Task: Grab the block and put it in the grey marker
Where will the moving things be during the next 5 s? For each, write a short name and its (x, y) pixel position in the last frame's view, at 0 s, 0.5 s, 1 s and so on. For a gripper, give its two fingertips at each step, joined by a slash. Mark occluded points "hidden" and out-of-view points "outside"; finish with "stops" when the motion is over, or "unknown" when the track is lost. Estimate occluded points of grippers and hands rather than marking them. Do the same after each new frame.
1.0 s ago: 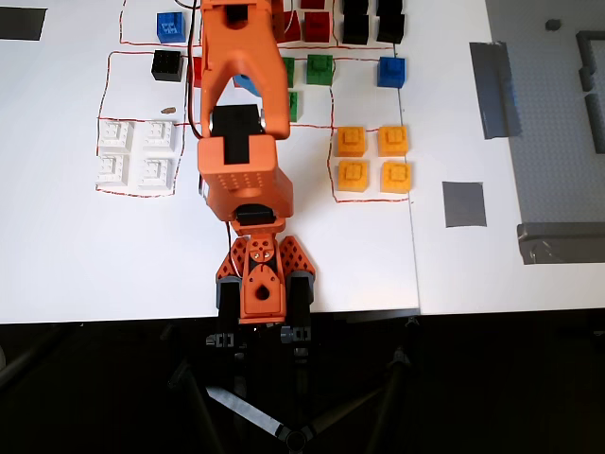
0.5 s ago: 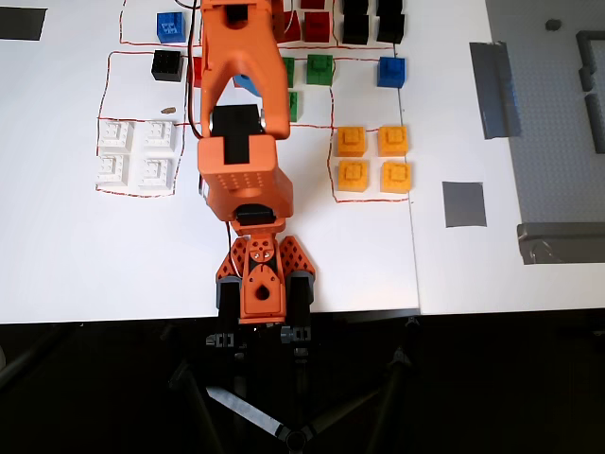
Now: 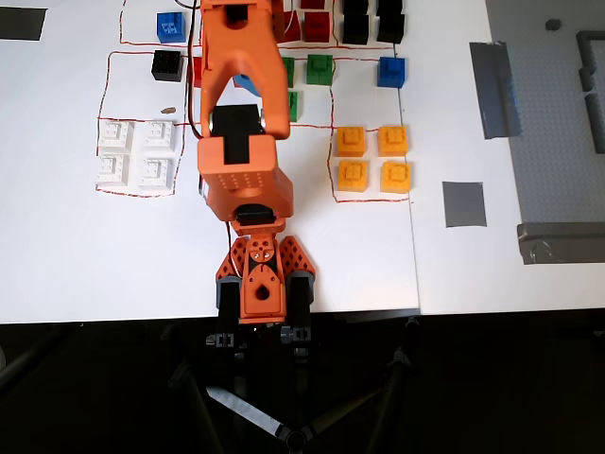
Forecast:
orange and blue gripper: (227, 91)/(259, 93) (240, 77)/(279, 80) (271, 66)/(313, 74) (330, 61)/(366, 78) (359, 59)/(393, 81) (372, 64)/(405, 87) (380, 66)/(412, 89) (377, 64)/(407, 87) (375, 64)/(400, 84) (375, 66)/(398, 84) (370, 69)/(392, 87)

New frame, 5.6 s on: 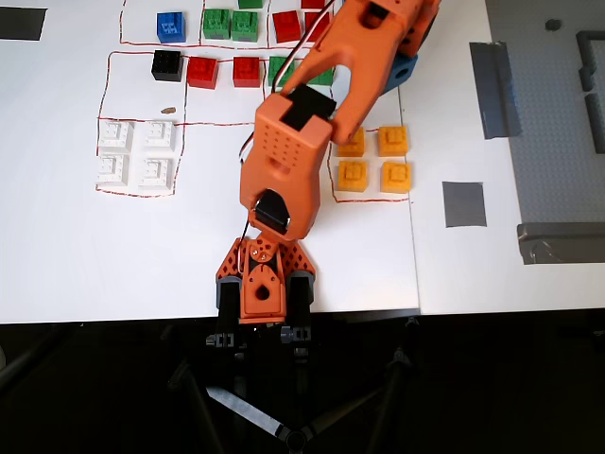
orange and blue gripper: (363, 74)/(386, 90) (427, 112)/(442, 135) (456, 156)/(466, 181) (466, 184)/(473, 209) (469, 187)/(476, 215) (470, 184)/(478, 215) (387, 139)/(405, 166) (290, 88)/(319, 99) (240, 81)/(272, 82) (225, 83)/(257, 84) (225, 83)/(257, 84)

